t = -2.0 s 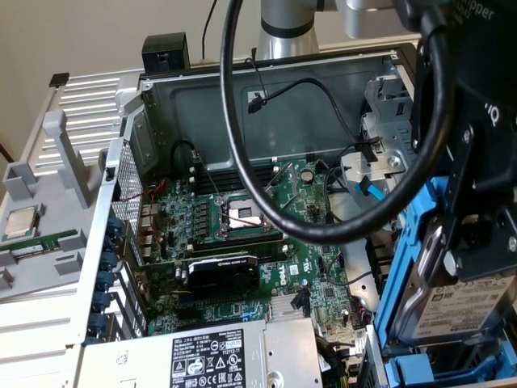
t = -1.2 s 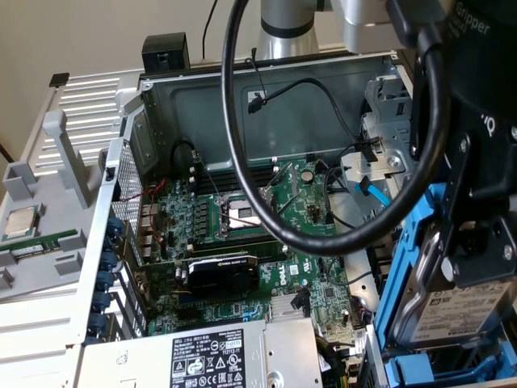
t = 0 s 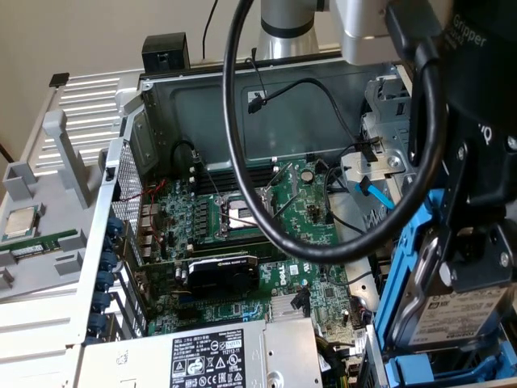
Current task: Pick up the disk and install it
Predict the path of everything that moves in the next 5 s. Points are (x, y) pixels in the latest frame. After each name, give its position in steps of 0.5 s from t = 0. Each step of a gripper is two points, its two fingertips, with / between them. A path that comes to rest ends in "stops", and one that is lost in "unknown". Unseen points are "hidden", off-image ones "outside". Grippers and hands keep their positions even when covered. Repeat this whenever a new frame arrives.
hard disk in blue caddy: (448, 285) (448, 287) (446, 293) (443, 305) (440, 317) (437, 329) (434, 341) stops
black two-finger gripper: (445, 285)/(435, 266) (445, 287)/(435, 268) (444, 289)/(433, 267) (443, 293)/(429, 261) (442, 296)/(425, 255) (441, 300)/(421, 249) (440, 303)/(418, 242) (440, 303)/(418, 242) (440, 303)/(418, 242) (434, 296)/(418, 253) (423, 283)/(418, 272)

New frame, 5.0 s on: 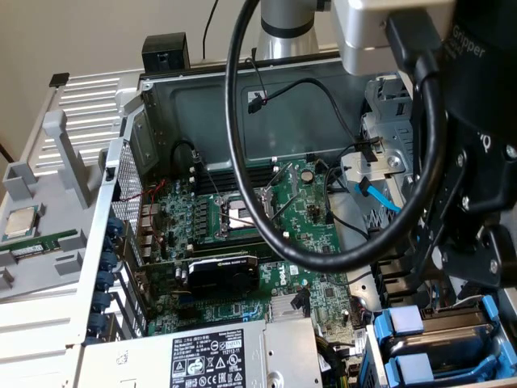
black two-finger gripper: (423, 283)/(418, 272) (424, 283)/(419, 272) (424, 283)/(419, 272) (432, 278)/(427, 267) (438, 275)/(433, 264) (443, 273)/(438, 263) (446, 273)/(441, 262) (449, 275)/(442, 260) (452, 280)/(441, 254) (455, 286)/(439, 248) (459, 291)/(437, 242)

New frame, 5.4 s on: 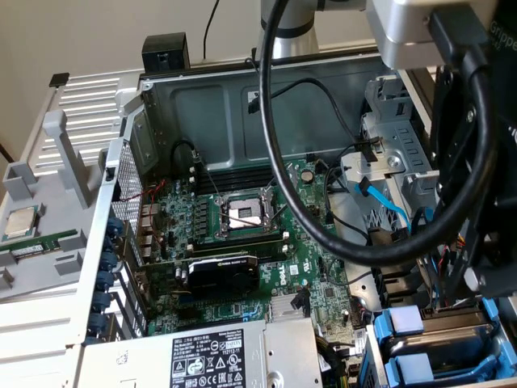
black two-finger gripper: (461, 296)/(436, 238) (462, 297)/(437, 233) (463, 299)/(438, 229) (463, 299)/(439, 224) (462, 298)/(440, 221) (466, 297)/(443, 219) (470, 295)/(450, 217) (472, 295)/(454, 216) (472, 295)/(458, 215) (473, 294)/(463, 213) (474, 294)/(467, 212)

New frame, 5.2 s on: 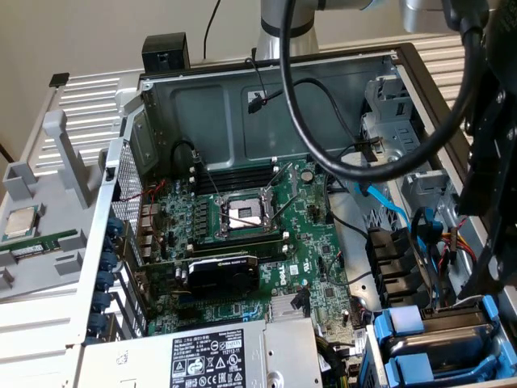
black two-finger gripper: (474, 294)/(469, 212) (478, 285)/(474, 203) (491, 263)/(477, 192) (491, 255)/(477, 185) (489, 252)/(476, 184) (482, 257)/(471, 190) (475, 260)/(465, 195) (466, 262)/(457, 198) (461, 268)/(453, 205) (458, 276)/(451, 213) (454, 279)/(448, 218)

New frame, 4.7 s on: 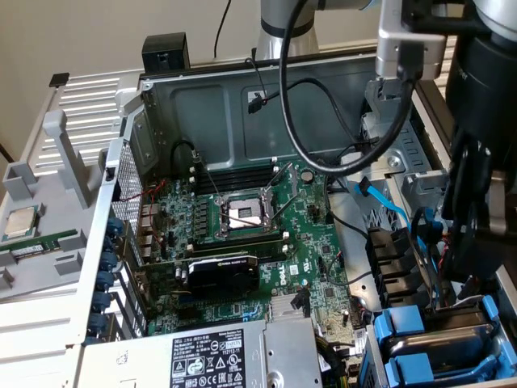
black two-finger gripper: (457, 279)/(450, 217) (452, 280)/(446, 219) (448, 281)/(443, 221) (447, 282)/(442, 222) (446, 282)/(442, 222) (447, 284)/(443, 225) (447, 286)/(443, 228) (447, 283)/(443, 231) stops

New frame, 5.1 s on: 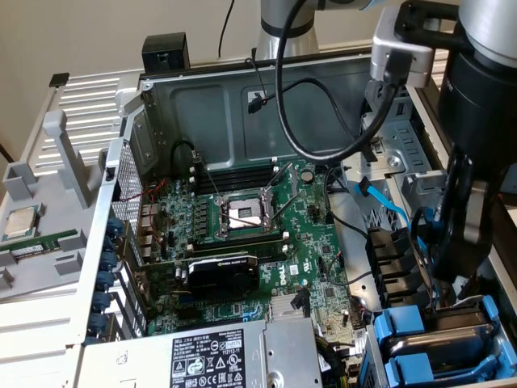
black two-finger gripper: (444, 280)/(443, 235) (444, 279)/(443, 236) (445, 279)/(443, 237) (445, 279)/(443, 238) (445, 279)/(443, 238) (445, 278)/(443, 242) (445, 276)/(443, 246) (445, 274)/(443, 250) (444, 270)/(443, 250) (442, 266)/(441, 248) (441, 261)/(440, 247)

